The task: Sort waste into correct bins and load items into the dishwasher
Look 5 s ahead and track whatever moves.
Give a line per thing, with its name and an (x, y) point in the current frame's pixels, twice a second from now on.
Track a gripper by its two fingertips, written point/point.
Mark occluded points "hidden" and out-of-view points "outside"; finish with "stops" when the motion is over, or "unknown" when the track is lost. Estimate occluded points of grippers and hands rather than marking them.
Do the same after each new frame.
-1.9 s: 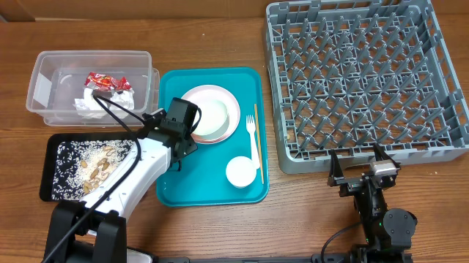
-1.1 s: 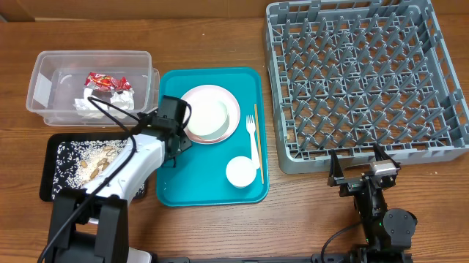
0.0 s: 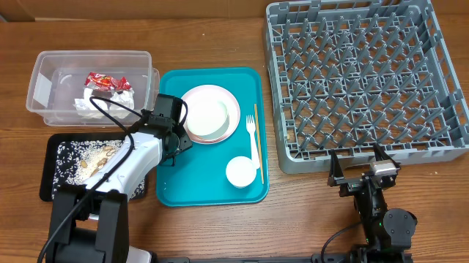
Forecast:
robot's left gripper: (166, 149)/(181, 141) (167, 149)/(184, 143) (165, 150)/(182, 145) (162, 150)/(179, 144) (167, 150)/(176, 147) (166, 154)/(172, 153) (162, 136)/(169, 134) (155, 135)/(163, 133) (137, 141)/(144, 137) (113, 144)/(119, 139) (94, 146)/(100, 140)

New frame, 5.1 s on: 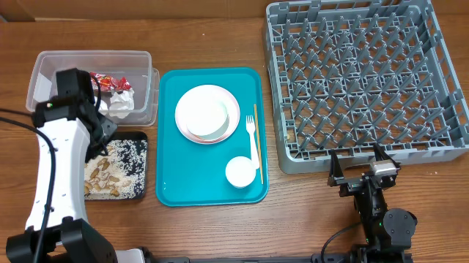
orange carrot: hidden hidden (115, 167) (121, 156) stops
white cup: (240, 172) (240, 172) (240, 172) (240, 172) (240, 172) (241, 171) (242, 171) (240, 158) (240, 151) (242, 147) (240, 138)
robot's left gripper: (96, 151)/(101, 145) (107, 167)/(112, 161) (104, 180)/(117, 163) (100, 139)/(115, 126) (182, 124)/(198, 123) (222, 155)/(236, 156) (228, 169)/(231, 169) (225, 167)/(225, 167) (226, 148)/(226, 148) (228, 145)/(228, 145) (233, 140)/(234, 140)

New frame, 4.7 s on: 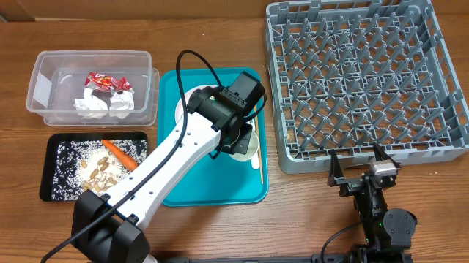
white cup: (243, 145) (239, 132) (234, 119) (230, 109) (232, 111) (232, 111) (234, 113) (241, 119) (249, 127) stops
robot's left gripper: (228, 144)/(229, 144) (250, 132)/(250, 132) (219, 105)/(219, 105) (225, 106)/(225, 106) (226, 107)/(226, 107) (226, 107)/(226, 107) (227, 105)/(227, 105) (241, 116)/(241, 116) (246, 122)/(246, 122) stops
robot's right gripper: (333, 151)/(373, 144) (322, 156)/(355, 146) (302, 197)/(315, 163) (300, 197)/(304, 168) (303, 137)/(303, 119) (293, 120)/(291, 109) (268, 154)/(260, 126) (266, 153)/(258, 122) (266, 151)/(259, 119) (260, 150)/(253, 119) (256, 146)/(250, 117)

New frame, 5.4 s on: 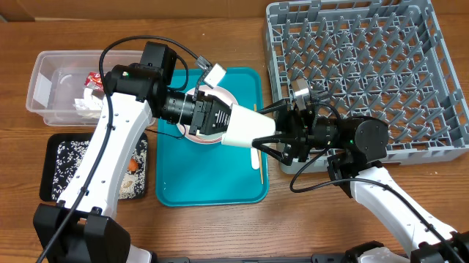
white cup: (248, 127) (247, 128) (245, 129) (245, 126) (252, 120) (288, 90) (328, 67) (352, 56) (363, 64) (352, 88) (326, 88)
robot's left gripper: (246, 122)/(246, 122) (246, 122)/(246, 123) (244, 119)/(246, 124) (224, 107)/(227, 111) (217, 103)/(220, 107) (212, 105)/(217, 109) (200, 109)/(217, 116) (176, 114)/(202, 124) (141, 116)/(173, 130) stops
robot's right gripper: (253, 141)/(250, 116) (253, 139)/(250, 116) (251, 141)/(248, 119) (251, 137)/(249, 116) (258, 131)/(256, 112) (291, 93)/(296, 85) (336, 64)/(348, 69) (349, 51)/(367, 59) (359, 69)/(381, 78) (352, 93)/(375, 100) (317, 87)/(340, 89)

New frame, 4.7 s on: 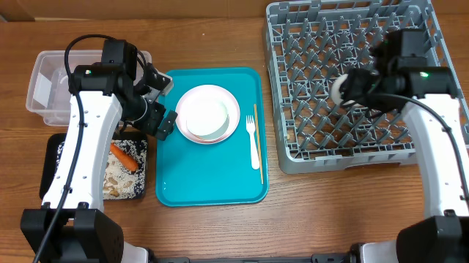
white cup: (347, 90) (313, 87) (303, 85) (303, 84) (302, 85) (301, 86) (298, 86) (293, 86) stops
robot's right gripper: (340, 89)/(362, 95) (304, 89)/(326, 89) (296, 85)/(317, 83) (296, 83)/(318, 80) (295, 87)/(317, 84) (295, 90)/(316, 87) (294, 88)/(315, 85) (290, 86)/(322, 82) (298, 70)/(307, 68) (290, 76)/(293, 76) (305, 90)/(308, 89)

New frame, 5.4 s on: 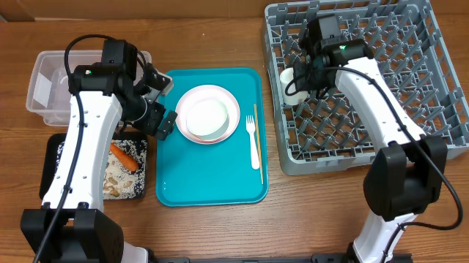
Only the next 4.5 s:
robot's right gripper: (302, 79)/(302, 79) (291, 72)/(291, 72) (298, 80)/(298, 80) (302, 85)/(302, 85) (300, 87)/(301, 87) (303, 89)/(304, 89) (303, 103)/(315, 103) (282, 115)/(296, 114) (281, 118)/(286, 117) (280, 114)/(282, 114)

